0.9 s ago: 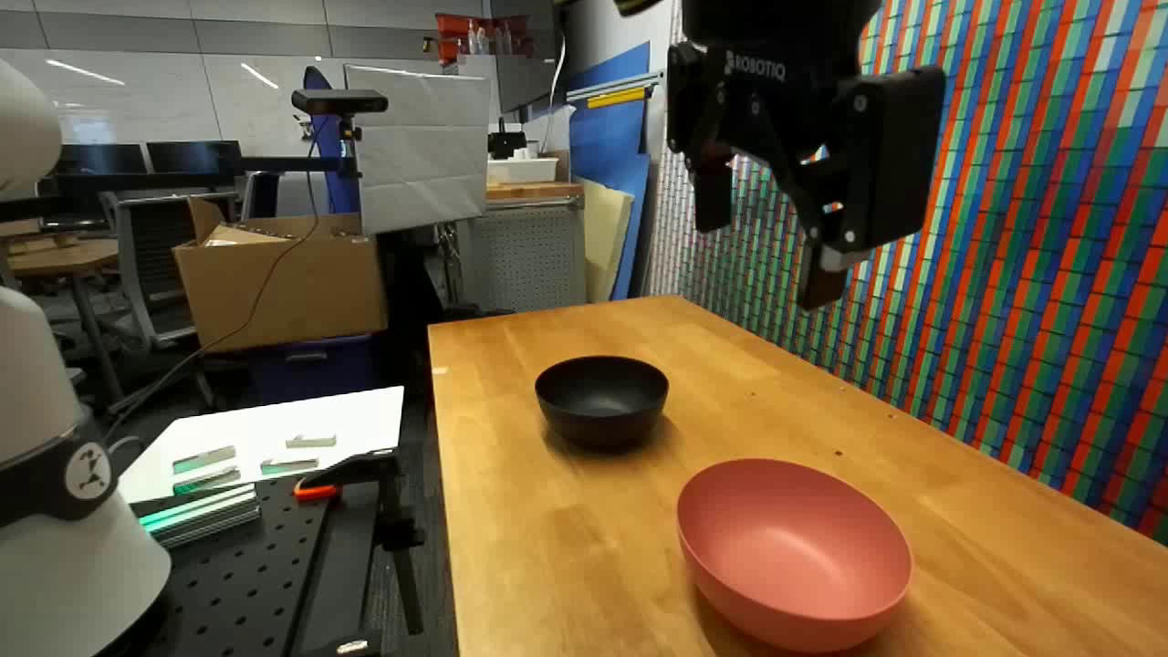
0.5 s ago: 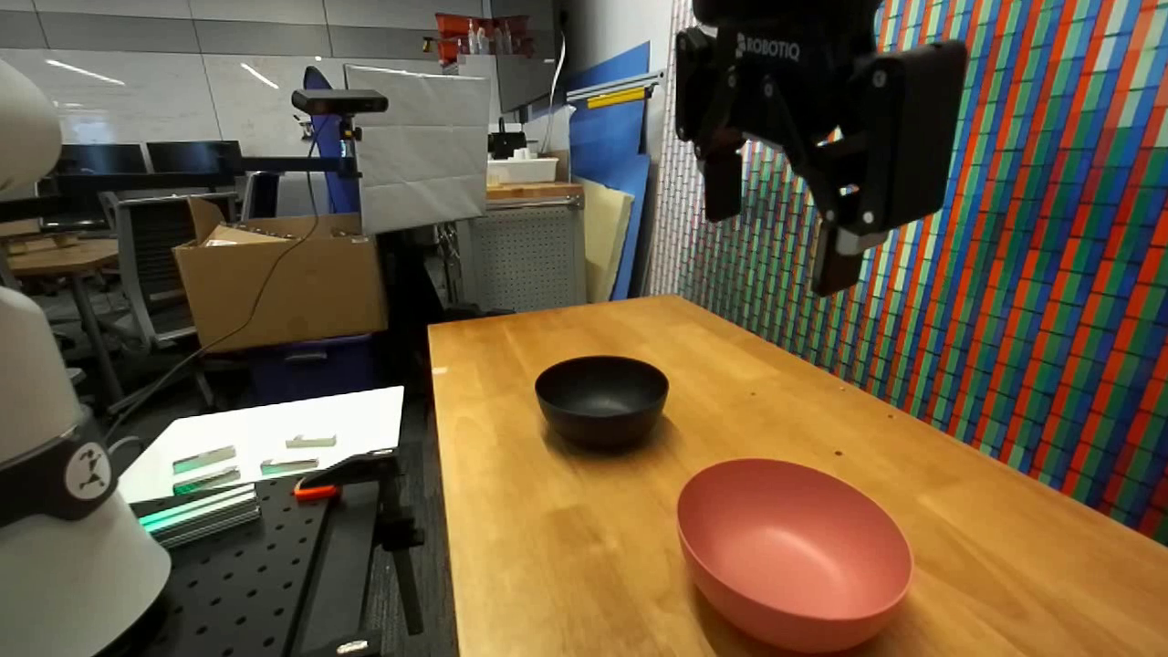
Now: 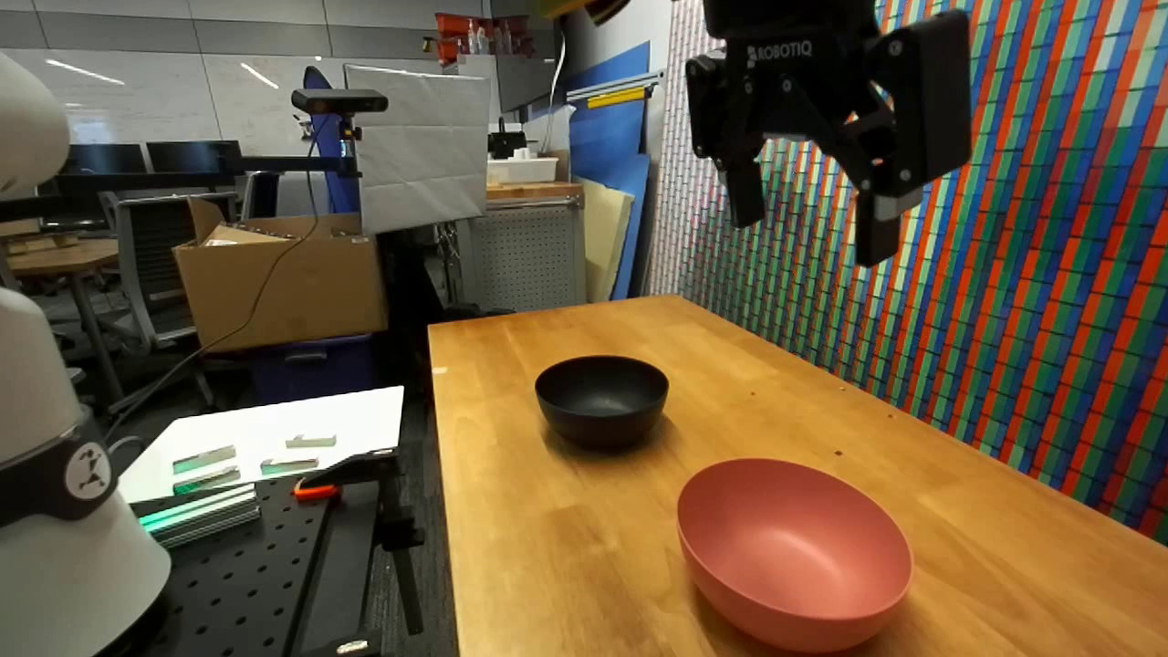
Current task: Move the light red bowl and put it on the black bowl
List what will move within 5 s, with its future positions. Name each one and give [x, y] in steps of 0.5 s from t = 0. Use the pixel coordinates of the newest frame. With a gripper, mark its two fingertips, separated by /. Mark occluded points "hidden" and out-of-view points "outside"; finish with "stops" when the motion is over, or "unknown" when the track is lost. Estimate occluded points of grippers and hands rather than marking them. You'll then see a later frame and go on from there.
light red bowl: [794, 555] [794, 555] [794, 555] [794, 555] [794, 555] [818, 560] [789, 480] [757, 395] [669, 339] [634, 327] [624, 328]
gripper: [871, 261]/[753, 227] [808, 285]/[719, 275] [752, 413]/[679, 387] [725, 505]/[657, 467] [717, 547]/[675, 520] [731, 529]/[724, 525] [738, 502]/[733, 500] [700, 397]/[694, 397] [607, 343]/[602, 343] [544, 341]/[540, 342] [547, 350]/[543, 351]

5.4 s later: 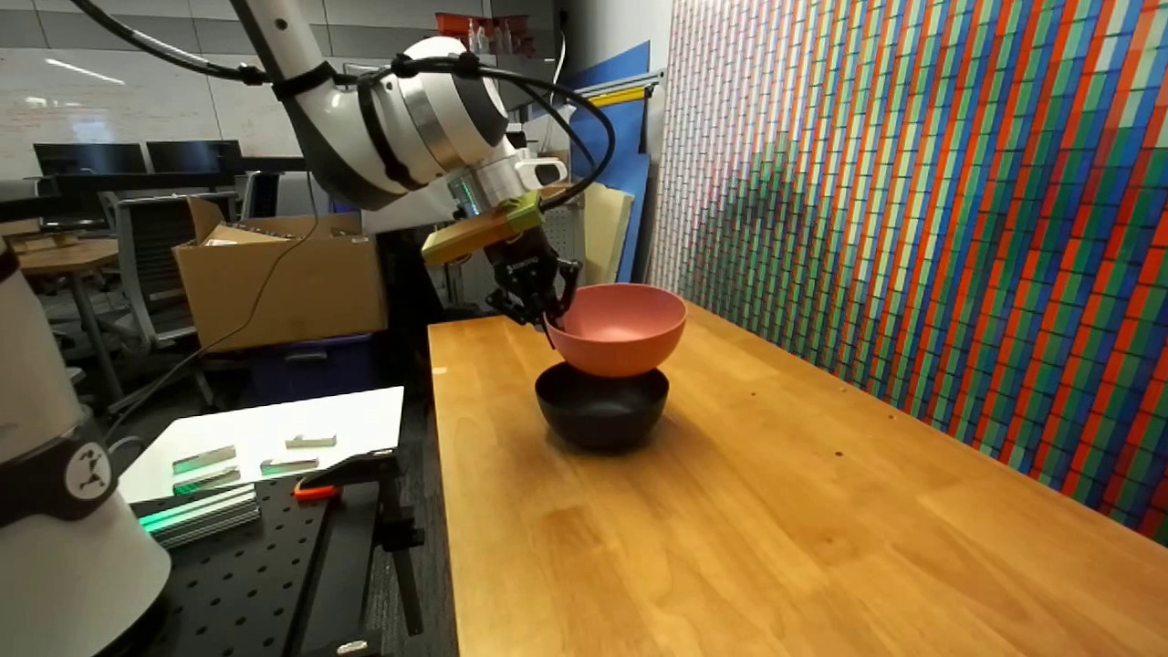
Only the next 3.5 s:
light red bowl: [615, 328] [609, 365] [608, 387] stops
gripper: [563, 344]/[559, 345] [563, 358]/[548, 363] [582, 348]/[532, 364] [633, 356]/[569, 369] [712, 310]/[643, 307] [751, 230]/[679, 229] [769, 184]/[690, 187] [781, 166]/[700, 172]

